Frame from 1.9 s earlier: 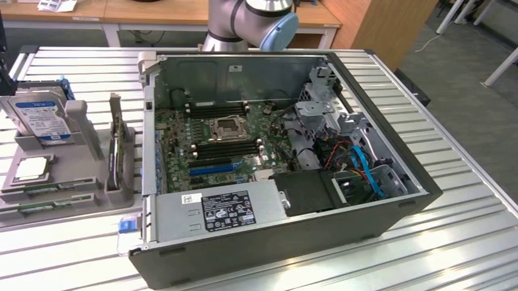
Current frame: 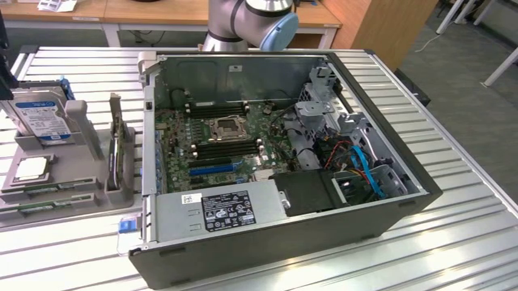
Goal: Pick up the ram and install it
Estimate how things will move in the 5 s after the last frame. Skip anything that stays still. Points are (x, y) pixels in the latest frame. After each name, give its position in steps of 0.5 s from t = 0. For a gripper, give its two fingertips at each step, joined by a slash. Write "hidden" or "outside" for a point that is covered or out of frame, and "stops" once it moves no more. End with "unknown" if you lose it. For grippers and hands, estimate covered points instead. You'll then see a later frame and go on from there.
gripper: (12, 89)/(8, 98) (14, 90)/(9, 100) (17, 95)/(13, 105) (20, 100)/(16, 110) (23, 105)/(19, 114) (25, 108)/(21, 118) (27, 111)/(23, 121) (29, 114)/(25, 123) (30, 117)/(27, 126) (33, 121)/(30, 130) (36, 125)/(32, 134)

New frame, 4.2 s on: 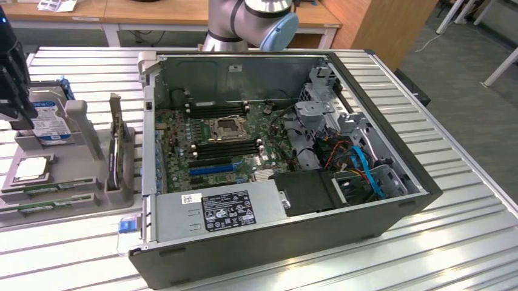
gripper: (31, 118)/(28, 128) (34, 122)/(31, 132) (37, 126)/(33, 136) (39, 130)/(36, 139) (40, 132)/(37, 142) (42, 135)/(39, 144) (44, 137)/(41, 147) (45, 140)/(43, 150) (47, 143)/(44, 152) (49, 145)/(46, 155) (50, 148)/(47, 157)

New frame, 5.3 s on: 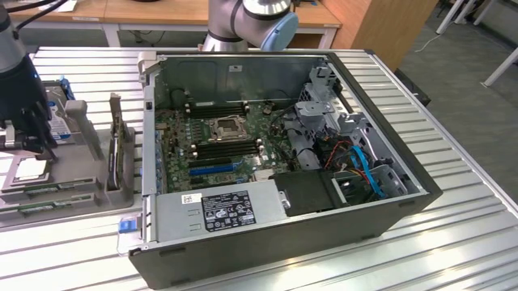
gripper: (51, 149)/(48, 158) (52, 151)/(50, 160) (53, 152)/(50, 161) (53, 152)/(50, 161) (53, 153)/(50, 163) (52, 156)/(49, 166) (51, 160)/(48, 169) (49, 164)/(47, 174) (48, 169)/(45, 179) (46, 173)/(44, 184) (45, 177)/(42, 188)

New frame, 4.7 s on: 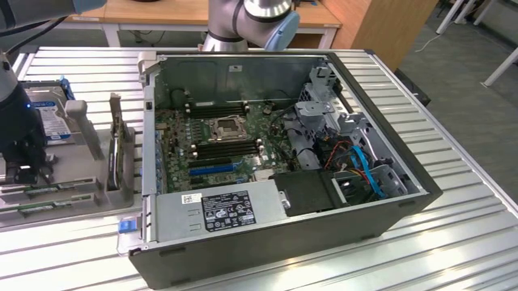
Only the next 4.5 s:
gripper: (46, 175)/(43, 185) (45, 179)/(42, 190) (44, 180)/(41, 190) (44, 180)/(41, 191) (46, 182)/(43, 193) (48, 184)/(45, 195) stops

